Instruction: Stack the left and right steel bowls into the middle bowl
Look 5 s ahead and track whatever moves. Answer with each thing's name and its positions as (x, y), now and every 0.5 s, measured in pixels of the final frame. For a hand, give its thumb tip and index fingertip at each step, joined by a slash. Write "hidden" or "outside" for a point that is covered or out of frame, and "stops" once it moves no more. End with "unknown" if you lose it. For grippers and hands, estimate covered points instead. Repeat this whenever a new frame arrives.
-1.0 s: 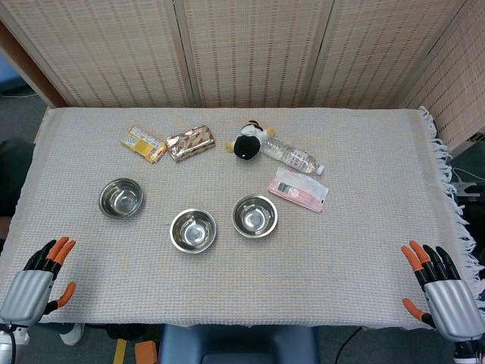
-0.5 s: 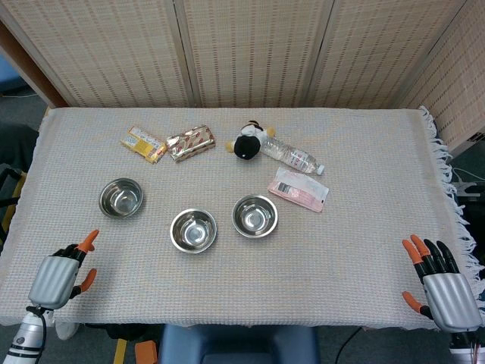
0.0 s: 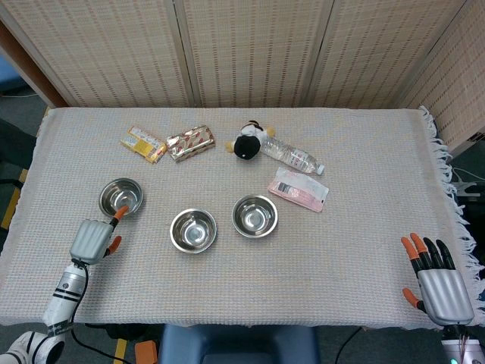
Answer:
steel bowl: (120, 198) (124, 200) (144, 209) (170, 219) (189, 225) (198, 226) stops
steel bowl: (255, 216) (255, 216) (255, 216) (255, 216) (255, 216) (255, 216) (255, 216) (254, 216) (249, 215) (236, 214) (196, 222)
left robot hand: (120, 237)/(127, 207) (121, 223)/(125, 205) (129, 216)/(132, 206) (156, 228)/(159, 218) (176, 233)/(182, 219) (175, 238)/(184, 213) (126, 260)/(133, 226) (82, 268)/(81, 230) (73, 267)/(71, 228) (73, 268)/(71, 228) (68, 267)/(66, 228)
right robot hand: (404, 289)/(402, 238) (406, 290)/(404, 239) (404, 293)/(402, 242) (403, 296)/(400, 244) (404, 297)/(402, 244) (398, 292)/(395, 241) (362, 272)/(354, 230) (296, 246)/(289, 227) (263, 239)/(258, 222) (244, 238)/(239, 222) (206, 243)/(200, 229)

